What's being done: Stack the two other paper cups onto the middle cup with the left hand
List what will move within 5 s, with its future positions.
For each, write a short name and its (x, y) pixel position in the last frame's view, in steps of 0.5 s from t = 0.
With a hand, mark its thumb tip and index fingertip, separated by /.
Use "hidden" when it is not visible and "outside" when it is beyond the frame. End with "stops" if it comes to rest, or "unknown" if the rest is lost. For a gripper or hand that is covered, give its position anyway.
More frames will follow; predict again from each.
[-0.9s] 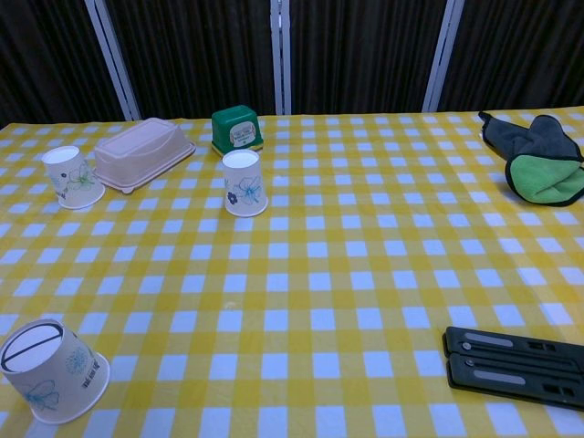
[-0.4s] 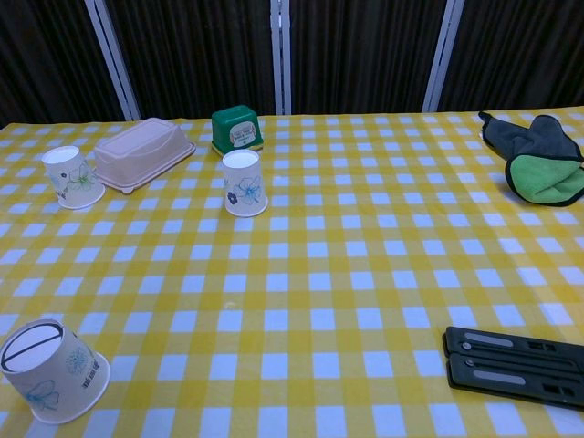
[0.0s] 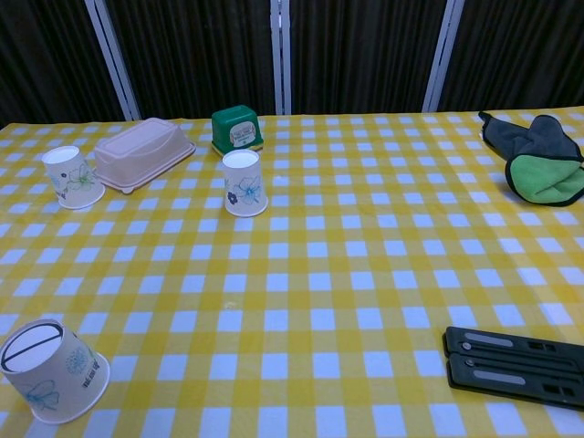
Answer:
paper cup with blue flower and marked base: (56, 372) (56, 372) (56, 372) (56, 372) (59, 367) (119, 221) (200, 135) (241, 134) (241, 130) (238, 139) (242, 168)
left robot hand: outside outside (0, 319)/(46, 235) (0, 356)/(81, 288) (18, 376)/(74, 325) (84, 226)/(125, 180) (178, 136)/(207, 97) (227, 133)/(252, 98) (230, 128)/(254, 93) (223, 133)/(251, 103) (213, 154)/(254, 93)

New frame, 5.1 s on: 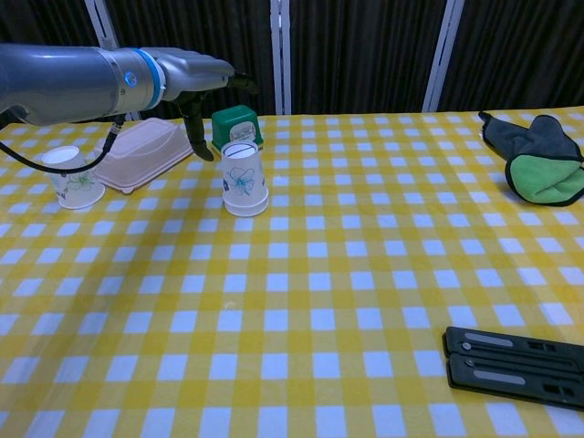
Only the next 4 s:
paper cup with green flower: (73, 178) (73, 178) (73, 178) (74, 177) (91, 162) (167, 114) (228, 116) (232, 124) (238, 139)
left robot hand: (211, 159)/(255, 90) (83, 141)/(117, 87) (34, 157)/(55, 103) (53, 175)/(77, 144) (74, 153)/(95, 130) (148, 103)/(171, 75) (210, 105)/(236, 76) (216, 113)/(242, 76) (203, 139)/(238, 82)

